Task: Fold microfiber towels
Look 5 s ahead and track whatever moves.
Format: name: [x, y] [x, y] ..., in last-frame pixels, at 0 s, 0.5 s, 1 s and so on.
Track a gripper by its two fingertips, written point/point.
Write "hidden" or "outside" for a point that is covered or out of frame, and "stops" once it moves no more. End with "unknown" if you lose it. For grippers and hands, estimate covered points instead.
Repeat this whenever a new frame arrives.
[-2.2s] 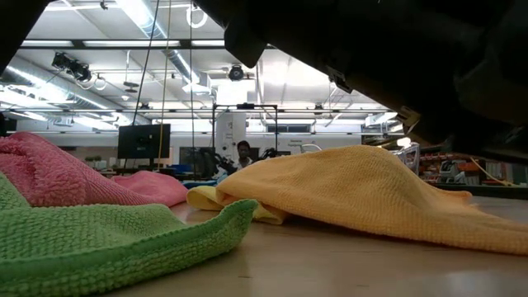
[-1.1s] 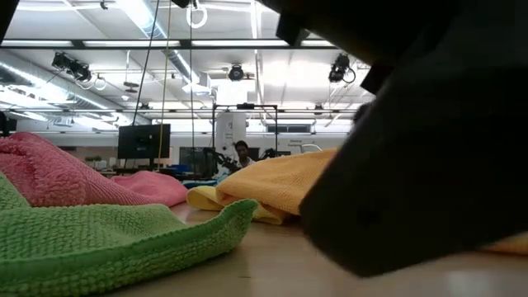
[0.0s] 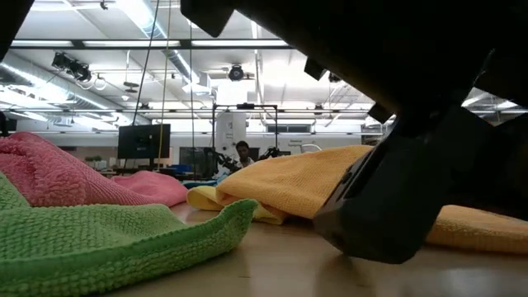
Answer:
folded orange towel: hidden [516, 213] [512, 186] [510, 160] [499, 163] [494, 157] [490, 159] [492, 160] [490, 161] [489, 162] [493, 121]
robot's left gripper: outside outside outside outside outside [519, 117]/[526, 113] [522, 118]/outside outside [519, 128]/outside [517, 130]/outside outside
robot's right gripper: outside outside outside outside outside outside outside outside outside/[522, 95] outside outside

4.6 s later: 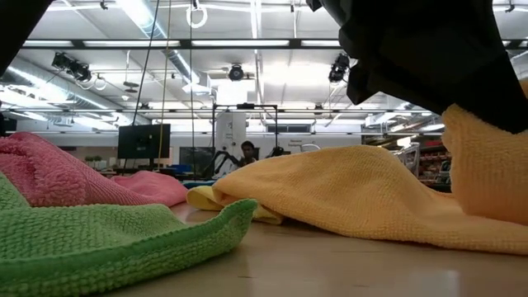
folded orange towel: [488, 162] [495, 111] [501, 59] [497, 54] [462, 65] [405, 89] [353, 106] [331, 114] [330, 132] [334, 132] [340, 131]
robot's left gripper: [518, 129]/outside outside [522, 14]/outside outside [526, 30]/outside [389, 114]/[393, 112] [345, 102]/[346, 103] [330, 113]/[330, 115] [325, 125]/[324, 128] [329, 125]/[329, 128] [335, 127]/[335, 129]
robot's right gripper: outside outside outside outside outside outside [480, 39]/[463, 41] [443, 62]/[439, 59] [424, 49]/[427, 50] [394, 48]/[403, 41] [405, 50]/[409, 50]

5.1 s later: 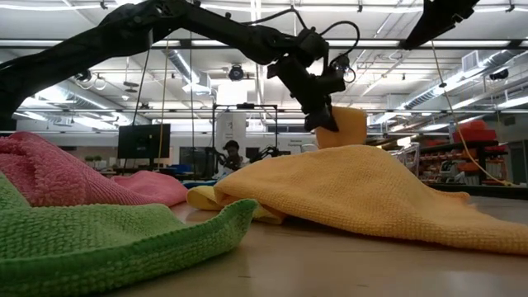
folded orange towel: [342, 130] [346, 145] [344, 141] [347, 114] [353, 91] [361, 70] [368, 50] [364, 51] [365, 53] [366, 72] [366, 99]
robot's left gripper: [336, 127]/[336, 129] [337, 143]/[337, 146] [338, 138]/[337, 141] [347, 113]/[347, 115] [348, 74]/[348, 75] [357, 62]/[358, 61] [361, 55]/[362, 53] [356, 58]/[357, 56] [354, 59]/[354, 55] [330, 45]/[330, 36] [330, 91]/[331, 87]
robot's right gripper: [406, 49]/[410, 49] [406, 49]/[409, 49] [404, 48]/[408, 48] [405, 56]/[409, 54] [378, 35]/[378, 33] [369, 33]/[368, 33] [368, 45]/[366, 51] [370, 44]/[366, 50] [371, 49]/[370, 50] [374, 79]/[373, 80] [372, 97]/[373, 97]

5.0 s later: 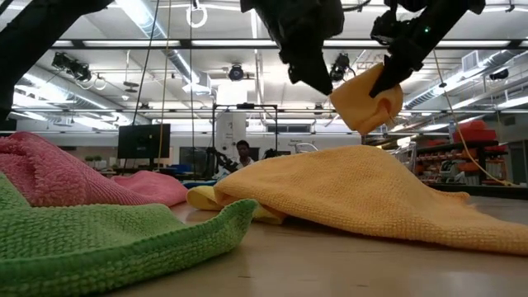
folded orange towel: [366, 99] [353, 109] [330, 116] [329, 134] [329, 152] hidden hidden hidden [325, 158] stops
robot's left gripper: [330, 91]/[331, 87] [336, 131]/[337, 130] [324, 98]/[324, 97] [285, 72]/[285, 72] [250, 66]/[250, 66] [224, 38]/[224, 38] [192, 40]/[192, 40] [167, 29]/[167, 28] [148, 27]/[147, 26] [152, 46]/[151, 45] [148, 33]/[147, 31]
robot's right gripper: [372, 97]/[373, 97] [352, 107]/[352, 108] [334, 112]/[335, 113] [325, 131]/[325, 132] [326, 157]/[328, 159] [329, 163]/[334, 169] [328, 165]/[338, 171] [323, 145]/[331, 150] [303, 117]/[306, 125] [287, 102]/[282, 111] [312, 132]/[303, 140]

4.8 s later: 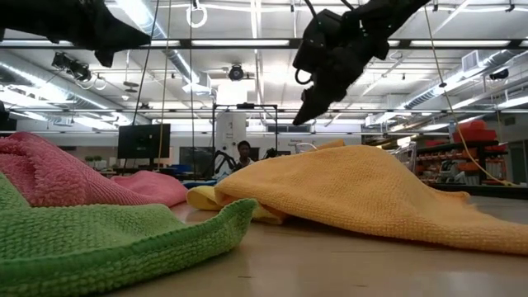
light orange towel: [363, 198] [363, 198] [363, 198] [361, 197] [366, 195] [377, 193] [388, 191] [375, 149] [362, 107] [365, 41] [370, 55]
yellow towel: [252, 205] [252, 205] [252, 205] [252, 205] [252, 205] [252, 205] [252, 205] [285, 202] [318, 200] [325, 200] [325, 200]
robot's left gripper: [152, 40]/[152, 40] [149, 44]/[149, 43] [166, 58]/[165, 56] [173, 63]/[173, 62] [174, 60]/[174, 59] [176, 54]/[176, 53] [176, 52]/[176, 50] [177, 27]/[177, 27] [211, 34]/[210, 30] [239, 26]/[239, 22] [251, 38]/[251, 35]
robot's right gripper: [301, 116]/[295, 124] [362, 150]/[347, 162] [415, 156]/[400, 174] [465, 186]/[457, 202] [465, 211]/[458, 217] [475, 223]/[470, 222] [471, 163]/[471, 163] [437, 91]/[437, 91] [383, 14]/[383, 14] outside outside

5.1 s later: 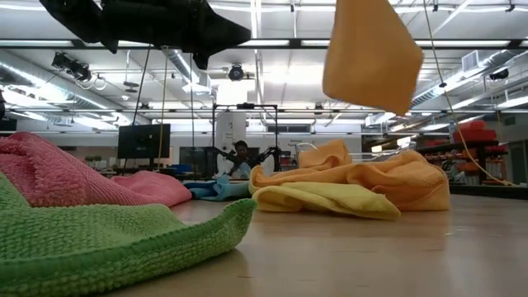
light orange towel: [371, 58] [410, 96] [448, 134] [487, 172] [488, 183] [486, 188] [474, 190] [441, 196] stops
crumpled orange towel: [370, 182] [375, 183] [381, 183] [386, 183] [386, 183] [385, 184] [362, 185] [283, 180] stops
yellow towel: [325, 200] [325, 200] [325, 200] [325, 200] [325, 200] [325, 200] [303, 198] [212, 191] stops
robot's right gripper: outside [363, 25]/[363, 24] [452, 102]/[451, 102] outside outside [455, 88]/[442, 98] [383, 185]/[379, 186] [261, 163]/[262, 162] [307, 139]/[307, 139] [322, 174]/[322, 172] [336, 194]/[336, 192]

